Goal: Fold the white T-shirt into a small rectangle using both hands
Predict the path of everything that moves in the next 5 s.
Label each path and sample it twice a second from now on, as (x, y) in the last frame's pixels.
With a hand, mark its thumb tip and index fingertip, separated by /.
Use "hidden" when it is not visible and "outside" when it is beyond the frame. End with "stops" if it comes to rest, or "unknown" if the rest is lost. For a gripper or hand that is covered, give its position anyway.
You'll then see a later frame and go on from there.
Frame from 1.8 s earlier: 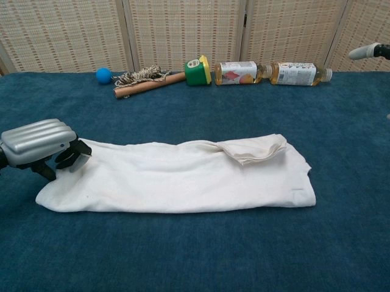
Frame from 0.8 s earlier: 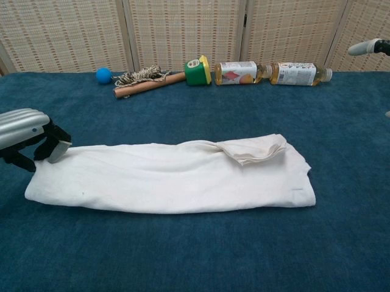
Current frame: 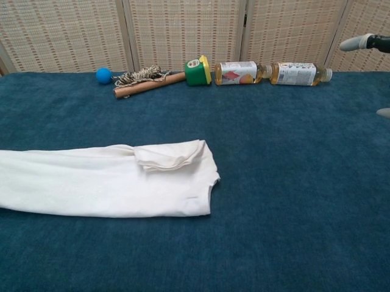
white T-shirt: (70, 179) (49, 181) (78, 178) (103, 178) (112, 180) (120, 181) stops
left robot hand: outside outside (10, 141)/(19, 132) (74, 141)/(84, 131) (114, 154)/(123, 144) (147, 167)/(157, 156) (154, 174)/(201, 117) (138, 161)/(180, 100) (150, 152)/(182, 94) (160, 145)/(180, 87) (133, 162)/(169, 100)
right robot hand: (377, 113)/(340, 47) (388, 109)/(351, 42) (389, 101)/(373, 33) (389, 100)/(385, 32) outside outside outside outside outside outside outside

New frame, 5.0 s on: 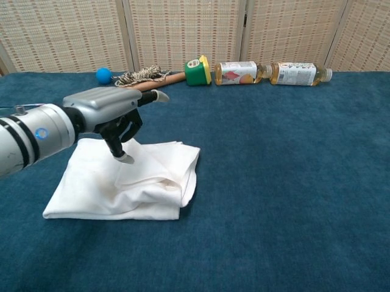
left robot hand: (133, 162)/(169, 100) (126, 182)/(166, 123) (128, 185)/(168, 128) (133, 182)/(170, 129) (122, 187)/(163, 138) (123, 187)/(160, 146) (135, 182)/(158, 155) (141, 172)/(160, 151) (147, 153)/(173, 114) (145, 146)/(165, 88) (158, 142)/(177, 85)

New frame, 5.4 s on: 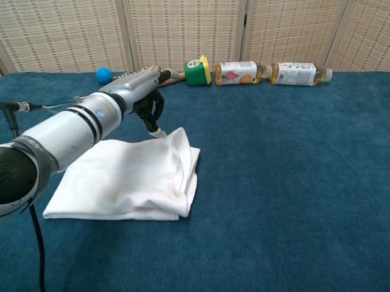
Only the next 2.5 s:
left robot hand: (166, 136)/(180, 78) (136, 144)/(154, 83) (147, 183)/(182, 116) (163, 210)/(203, 143) (92, 187)/(120, 116) (0, 153)/(12, 75)

